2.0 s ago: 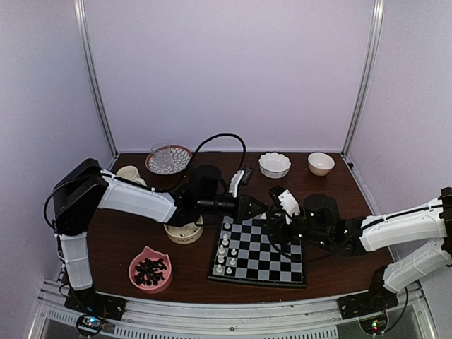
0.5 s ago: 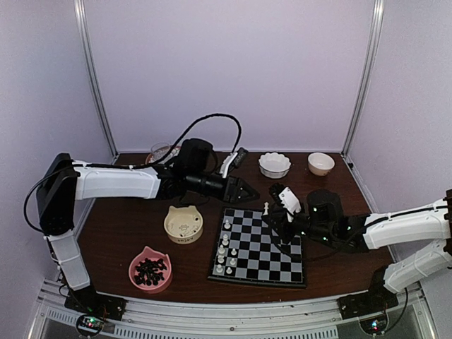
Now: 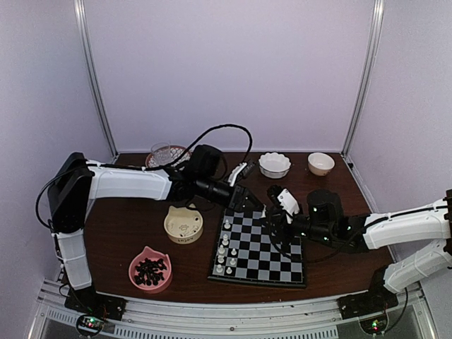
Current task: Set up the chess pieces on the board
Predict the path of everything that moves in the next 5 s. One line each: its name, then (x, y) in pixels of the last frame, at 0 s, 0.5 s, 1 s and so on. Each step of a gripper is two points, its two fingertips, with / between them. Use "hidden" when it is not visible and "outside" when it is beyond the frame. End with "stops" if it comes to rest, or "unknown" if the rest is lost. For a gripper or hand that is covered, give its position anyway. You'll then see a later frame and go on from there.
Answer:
white chess king: (264, 212) (262, 215) (261, 216) (249, 222) (246, 231) (251, 232) hidden (252, 232) stops
robot's left gripper: (259, 208)/(263, 209) (261, 210)/(264, 211) (262, 212)/(263, 212) (250, 215)/(252, 216) (250, 228)/(251, 230) (255, 228)/(256, 230) (252, 225)/(258, 234) (253, 216)/(261, 224) (251, 227)/(258, 234) (253, 229)/(255, 232) (252, 229)/(254, 231)
robot's right gripper: (260, 221)/(263, 217) (259, 223)/(262, 220) (257, 226)/(263, 219) (262, 221)/(274, 209) (278, 210)/(293, 200) (278, 209)/(294, 200) (278, 209)/(294, 200) (279, 209)/(295, 200) (283, 207)/(300, 198) stops

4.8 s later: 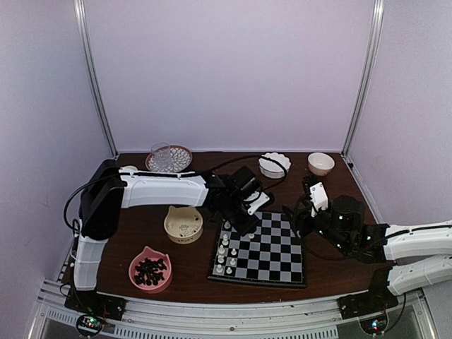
white chess king: (251, 232) hidden (227, 230) stops
robot's left gripper: (252, 230)/(254, 232) (246, 224)/(248, 226) (230, 225)/(232, 227) (230, 224)/(232, 226) (230, 226)/(232, 228) (230, 227)/(232, 229) stops

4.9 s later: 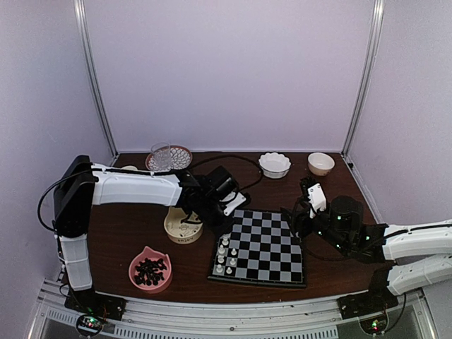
robot's left gripper: (228, 229)/(231, 232) (227, 228)/(232, 233) (211, 207)/(217, 213) (187, 210)/(194, 213) (190, 214)/(196, 216) (186, 215)/(192, 217) (186, 215)/(191, 216) (188, 214)/(191, 215) (190, 212)/(194, 214) (186, 218)/(191, 221) (183, 209)/(187, 210)

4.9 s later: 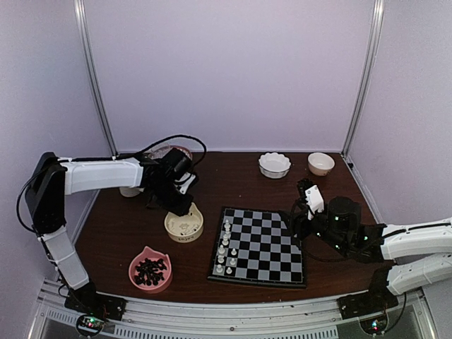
white chess pawn: (195, 227) (195, 227) (195, 227) (193, 227) (190, 226) (188, 226) (185, 226) (192, 222) (199, 219) (210, 216) (241, 220)
robot's left gripper: (184, 211)/(187, 213) (177, 209)/(183, 208) (179, 212)/(187, 208) (180, 217)/(187, 212) (185, 216)/(192, 211) (183, 218)/(189, 214) (184, 219)/(189, 216) (182, 220)/(185, 219) (174, 210)/(177, 210) (207, 217)/(210, 218) (240, 220)/(241, 221)
robot's right gripper: (280, 212)/(296, 202) (280, 212)/(296, 202) (279, 212)/(296, 203) (280, 210)/(297, 201) (280, 210)/(297, 200) (280, 210)/(297, 200) (280, 210)/(297, 201) (280, 210)/(297, 200) (279, 211)/(295, 201) (264, 219)/(277, 207) (254, 226)/(263, 216)

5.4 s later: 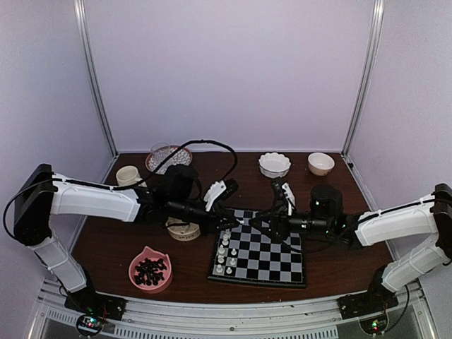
white chess pawn: (240, 222) (241, 219) (239, 218) (239, 218) (240, 219) (242, 219) (245, 213) hidden hidden hidden hidden
robot's left gripper: (237, 222)/(238, 224) (237, 219)/(238, 222) (238, 220)/(240, 223) (238, 220)/(240, 223) (238, 219)/(239, 222) (224, 215)/(229, 226) (180, 185)/(194, 195) (163, 180)/(187, 192) (160, 182)/(187, 194) stops
robot's right gripper: (249, 222)/(256, 216) (245, 222)/(249, 219) (242, 219)/(245, 217) (242, 219)/(244, 218) (242, 220)/(243, 220) (245, 218)/(246, 218) (246, 217)/(247, 216) (243, 236)/(244, 235) (237, 238)/(238, 237) (235, 240)/(236, 239) (235, 242)/(237, 241)

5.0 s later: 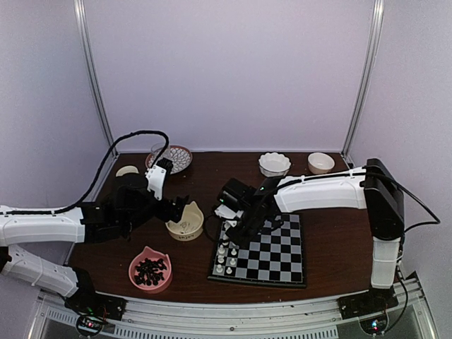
small white chess piece: (184, 231) (184, 231) (184, 231) (184, 231) (184, 231) (184, 231) (184, 231) (184, 231) (184, 230) (187, 224) (194, 202)
robot's left gripper: (161, 184)/(188, 196) (162, 185)/(188, 197) (162, 184)/(189, 197) (162, 184)/(189, 197) (159, 188)/(182, 195) (169, 210)/(189, 212) (181, 219)/(193, 220) (182, 223)/(192, 224) (182, 224)/(189, 224) (184, 221)/(188, 221) (192, 200)/(195, 198)
robot's right gripper: (235, 242)/(237, 241) (234, 243)/(237, 240) (234, 244)/(237, 241) (232, 244)/(237, 239) (234, 221)/(241, 214) (252, 215)/(259, 209) (253, 211)/(260, 206) (252, 209)/(259, 204) (251, 210)/(258, 204) (252, 210)/(259, 205) (255, 210)/(262, 203)

